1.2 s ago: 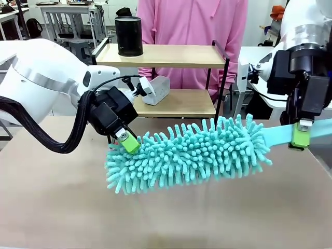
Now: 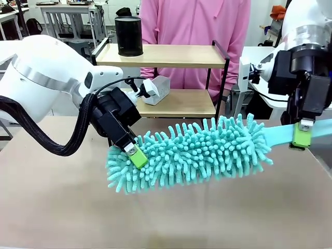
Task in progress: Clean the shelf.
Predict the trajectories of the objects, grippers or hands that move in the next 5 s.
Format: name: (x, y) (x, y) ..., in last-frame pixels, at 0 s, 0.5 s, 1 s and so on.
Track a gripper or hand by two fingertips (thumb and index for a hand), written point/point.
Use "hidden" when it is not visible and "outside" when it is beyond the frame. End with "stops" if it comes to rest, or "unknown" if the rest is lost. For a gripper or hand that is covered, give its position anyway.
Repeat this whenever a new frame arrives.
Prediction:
turquoise microfiber duster: (208, 150) (208, 150) (209, 150) (205, 148) (196, 143) (168, 111) (129, 61) (79, 45) (23, 51) (29, 68) (35, 85)
robot's left gripper: (151, 171)/(155, 173) (152, 172)/(156, 174) (152, 173)/(155, 174) (152, 173)/(155, 175) (147, 171)/(149, 173) (131, 154)/(134, 156) (115, 120)/(118, 121) (32, 45)/(38, 49) (18, 72)/(20, 77) (37, 109)/(38, 114) (37, 110)/(38, 114)
robot's right gripper: (298, 149)/(300, 146) (299, 149)/(301, 146) (295, 152)/(306, 140) (287, 137)/(299, 120) (286, 107)/(297, 79) (290, 131)/(296, 104) stops

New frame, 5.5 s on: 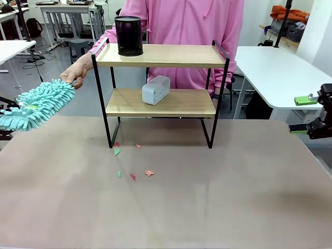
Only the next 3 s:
turquoise microfiber duster: (41, 102) (51, 89) (70, 65) (123, 23) (156, 24) (156, 23) (158, 23)
hand on the left: (68, 82)/(63, 81) (77, 76)/(73, 76) (85, 72)/(82, 72) outside (155, 66)/(159, 72) (157, 65)/(161, 71) (159, 64)/(162, 71)
hand on the right: (214, 107)/(213, 115) (214, 107)/(212, 115) (213, 106)/(211, 114) (209, 101)/(208, 109) (207, 100)/(205, 108) outside (209, 101)/(207, 109)
robot's left gripper: (36, 107)/(38, 117) (34, 100)/(38, 123) (37, 88)/(45, 114) (75, 98)/(83, 124) stops
robot's right gripper: (288, 129)/(294, 102) (288, 129)/(294, 102) (288, 129)/(294, 102) (261, 143)/(264, 117) (264, 142)/(266, 117) stops

